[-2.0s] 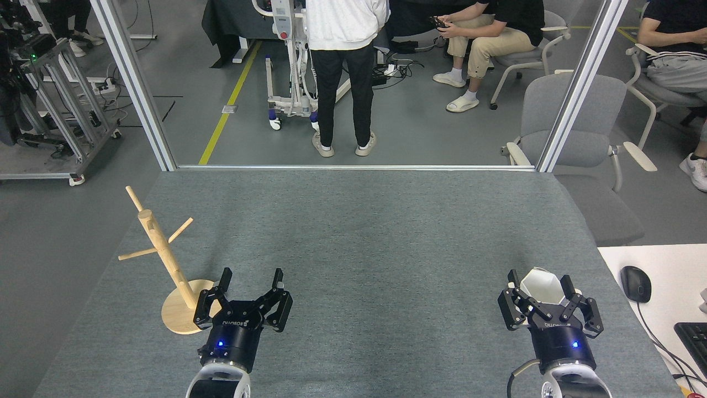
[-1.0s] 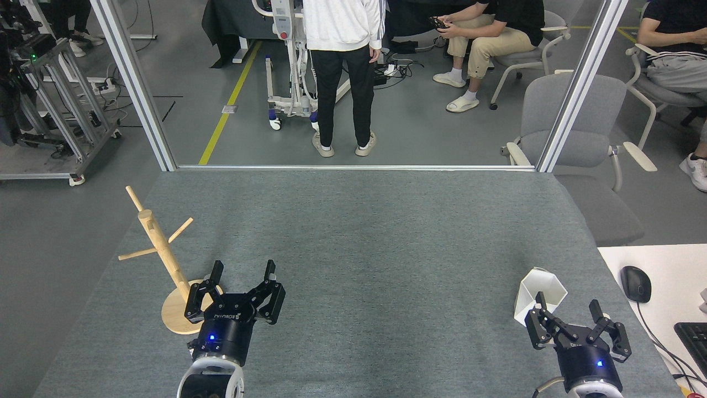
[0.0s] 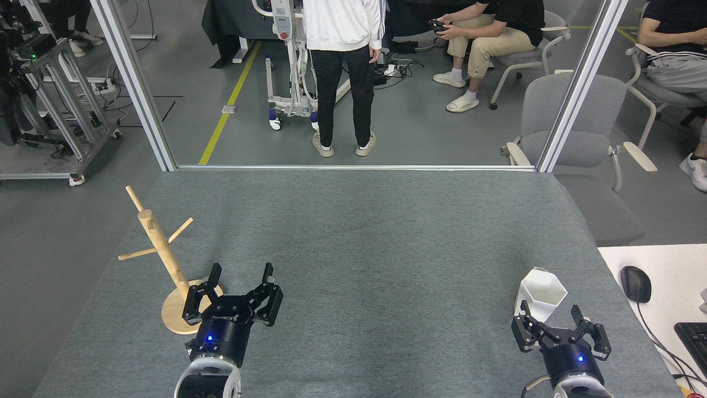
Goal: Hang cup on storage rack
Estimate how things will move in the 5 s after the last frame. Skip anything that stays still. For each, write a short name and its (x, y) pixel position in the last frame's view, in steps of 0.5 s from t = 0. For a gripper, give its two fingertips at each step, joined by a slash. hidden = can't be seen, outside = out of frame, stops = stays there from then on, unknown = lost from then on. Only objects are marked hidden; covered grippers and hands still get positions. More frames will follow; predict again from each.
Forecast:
white hexagonal cup: (539, 295) (539, 295) (539, 294) (538, 293) (537, 291) (541, 293) (540, 292) (536, 289) (527, 254) (502, 223) (470, 202)
robot's left gripper: (213, 262)/(261, 260) (212, 261)/(260, 259) (213, 261)/(261, 259) (212, 261)/(260, 259) (213, 261)/(261, 259) (211, 262)/(258, 260) (209, 265)/(256, 262) (209, 265)/(257, 263) (208, 266)/(255, 264) (205, 266)/(254, 265) (227, 267)/(278, 273)
robot's right gripper: (571, 310)/(525, 307) (568, 303)/(523, 300) (565, 294)/(521, 291) (556, 288)/(527, 286) (561, 291)/(522, 289) (564, 295)/(520, 291) (563, 290)/(519, 286) (546, 284)/(527, 283) (539, 246)/(520, 244) (520, 212)/(506, 216) (482, 190)/(468, 196)

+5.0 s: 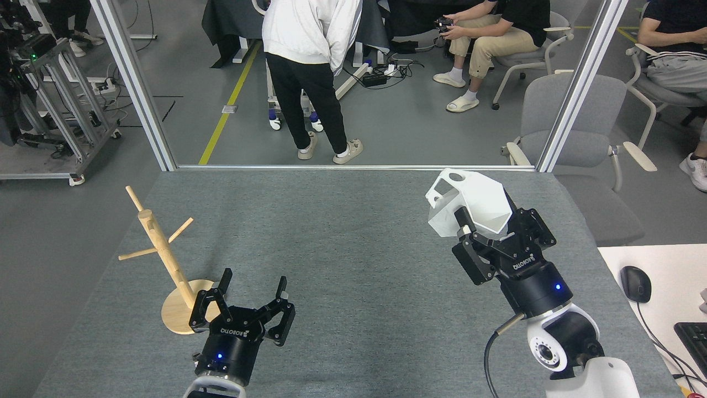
white hexagonal cup: (470, 205) (480, 172) (433, 156) (412, 167) (411, 169) (415, 170) (418, 172) (418, 172) (419, 173) (408, 180) (411, 203)
robot's left gripper: (224, 267)/(274, 272) (270, 256)/(321, 272) (342, 223)/(394, 248) (374, 209)/(423, 238) (378, 193)/(424, 223) (384, 179)/(430, 209) (397, 171)/(430, 193) (406, 174)/(422, 185) (407, 174)/(422, 185) (406, 177)/(421, 187) (411, 188)/(425, 199)
robot's right gripper: (482, 194)/(469, 199) (490, 164)/(471, 165) (443, 149)/(423, 149) (423, 161)/(402, 161) (421, 163)/(399, 163) (422, 167)/(401, 167) (425, 170)/(404, 169) (425, 169)/(403, 168) (442, 175)/(384, 174) (434, 177)/(374, 176) (436, 163)/(369, 163)

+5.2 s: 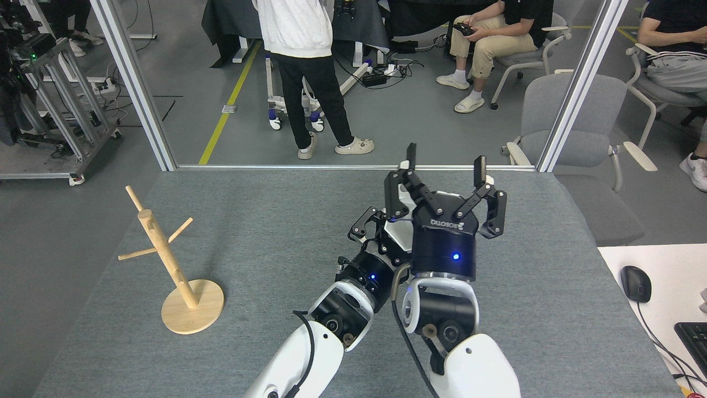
white hexagonal cup: (412, 214) (368, 182) (286, 121) (138, 89) (27, 155) (21, 238) (71, 275) (101, 289) stops
robot's left gripper: (413, 204)/(427, 214) (390, 166)/(405, 175) (287, 107)/(304, 116) (137, 76)/(158, 84) (24, 140)/(44, 146) (26, 220)/(44, 223) (86, 259)/(98, 262) (110, 277)/(122, 280) stops
robot's right gripper: (480, 158)/(419, 147) (621, 200)/(575, 184) (619, 253)/(572, 249) (620, 256)/(572, 252) (618, 253)/(570, 249) (621, 248)/(573, 244) (623, 243)/(575, 239) (625, 241)/(576, 237) (624, 241)/(576, 237) (623, 241)/(575, 237) (592, 238)/(546, 235)

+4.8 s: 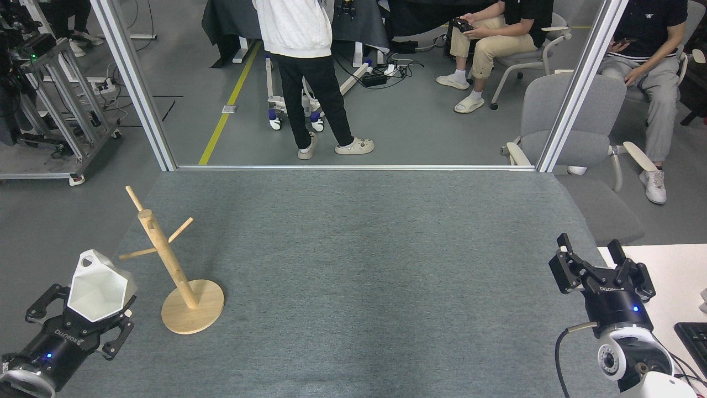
white hexagonal cup: (101, 285) (110, 283) (128, 284) (143, 287) (156, 293) stops
robot's left gripper: (107, 274)/(117, 279) (116, 271)/(126, 278) (130, 271)/(139, 279) (137, 266)/(162, 289) (126, 270)/(162, 300) (123, 278)/(161, 306) (76, 286)/(124, 304) outside/(61, 276) outside (142, 51)/(208, 85) (302, 171)/(350, 194)
robot's right gripper: (610, 242)/(563, 238) (574, 242)/(528, 243) (576, 243)/(530, 243) (577, 244)/(531, 244) (576, 244)/(530, 244) (574, 244)/(528, 244) (572, 244)/(526, 245) (566, 248)/(521, 250) (541, 251)/(493, 252) (549, 253)/(500, 251) (549, 255)/(502, 252)

